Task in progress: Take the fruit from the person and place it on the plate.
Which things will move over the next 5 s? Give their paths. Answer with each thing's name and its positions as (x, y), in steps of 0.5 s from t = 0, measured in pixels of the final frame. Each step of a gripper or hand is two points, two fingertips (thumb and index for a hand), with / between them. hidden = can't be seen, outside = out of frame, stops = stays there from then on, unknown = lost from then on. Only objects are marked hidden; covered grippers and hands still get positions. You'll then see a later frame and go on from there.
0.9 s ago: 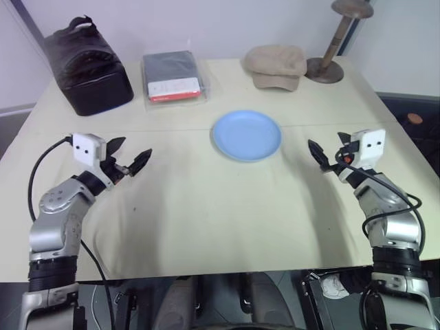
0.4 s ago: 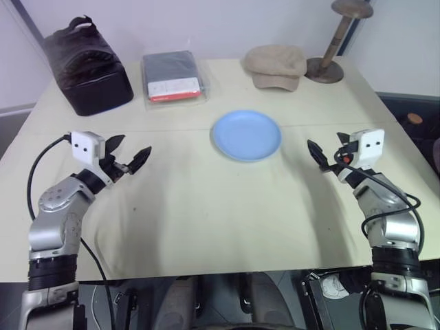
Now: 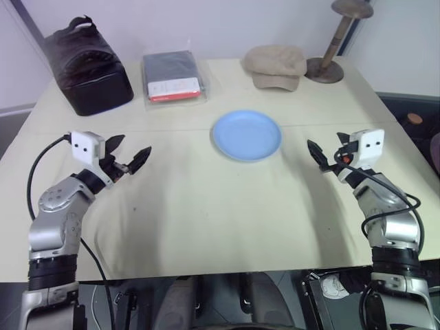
orange cylindrical toy fruit: hidden hidden (233, 57) (216, 68) (199, 79) (186, 90) (194, 97) (203, 105) (216, 109) (231, 122) (238, 131)
left gripper: (125, 135)/(151, 146) (125, 135)/(151, 146) (125, 135)/(151, 146) (140, 121)/(163, 136) (154, 108)/(175, 126) (166, 94)/(186, 113) (181, 97)/(201, 113) (196, 99)/(215, 114) (213, 100)/(231, 114) (229, 113)/(244, 126) (227, 106)/(245, 121)
right gripper: (337, 133)/(307, 140) (337, 133)/(307, 140) (336, 133)/(307, 140) (318, 132)/(292, 145) (300, 132)/(277, 150) (286, 134)/(265, 156) (287, 135)/(265, 156) (288, 136)/(265, 156) (290, 138)/(267, 156) (295, 141)/(271, 159) (299, 141)/(273, 158)
human hand: outside outside (233, 47)/(213, 52) (214, 57)/(202, 63) (195, 67)/(190, 75) (179, 78)/(181, 87) (243, 92)/(245, 100) (307, 106)/(309, 113) (397, 122)/(399, 128) outside outside

